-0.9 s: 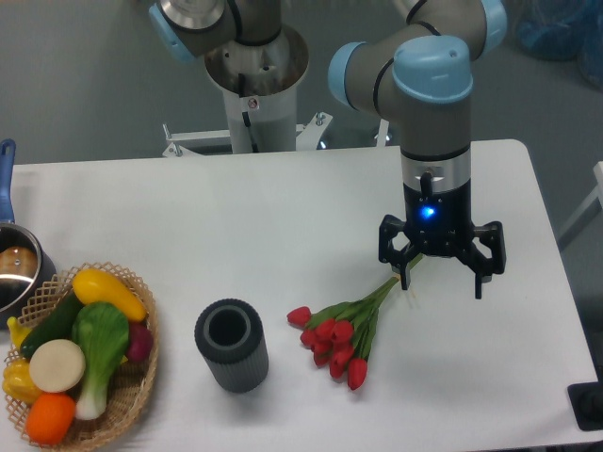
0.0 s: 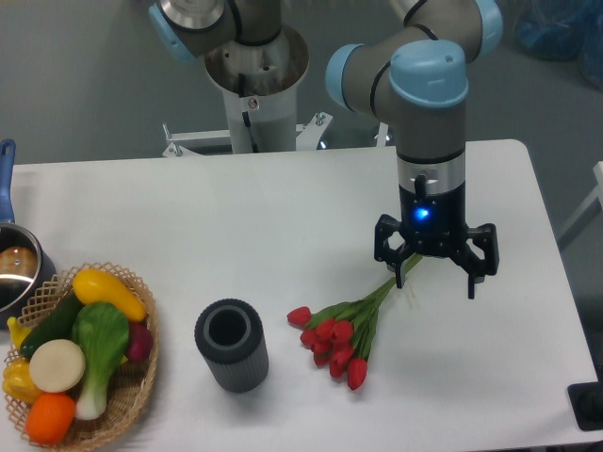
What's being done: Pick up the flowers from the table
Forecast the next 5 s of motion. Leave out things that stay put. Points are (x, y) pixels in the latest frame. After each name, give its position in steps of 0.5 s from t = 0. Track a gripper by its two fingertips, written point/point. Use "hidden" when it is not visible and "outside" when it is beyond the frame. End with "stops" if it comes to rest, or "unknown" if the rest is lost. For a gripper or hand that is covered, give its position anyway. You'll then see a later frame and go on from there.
bunch of red tulips: (352, 321) (352, 321) (352, 321) (352, 321) (352, 321) (352, 321) (352, 321) (352, 321) (352, 321) (357, 325) (361, 331)
gripper: (470, 293)/(404, 283) (462, 296)/(398, 287) (432, 310)/(374, 297) (425, 316)/(371, 299) (417, 299)/(372, 274) (415, 303)/(372, 277) (413, 304)/(371, 277) (410, 305)/(369, 278) (403, 303)/(374, 284) (394, 299)/(381, 291) (390, 296)/(387, 294)

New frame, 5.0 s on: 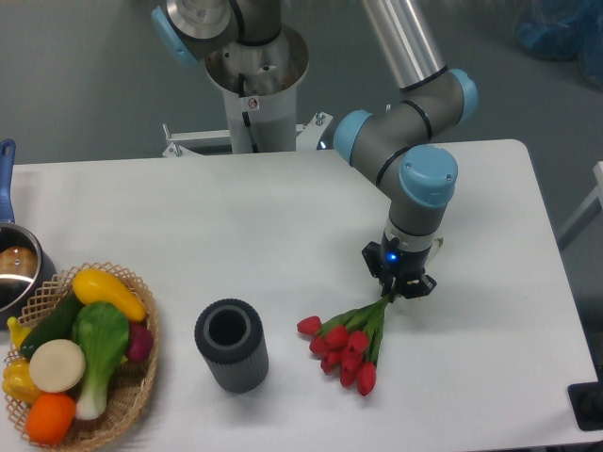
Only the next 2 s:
bunch of red tulips: (361, 331) (372, 349) (380, 364) (380, 364) (383, 348)
gripper: (390, 296)/(387, 294) (406, 305)/(402, 303) (414, 327)/(410, 325) (408, 327)/(402, 325) (410, 314)/(404, 312)

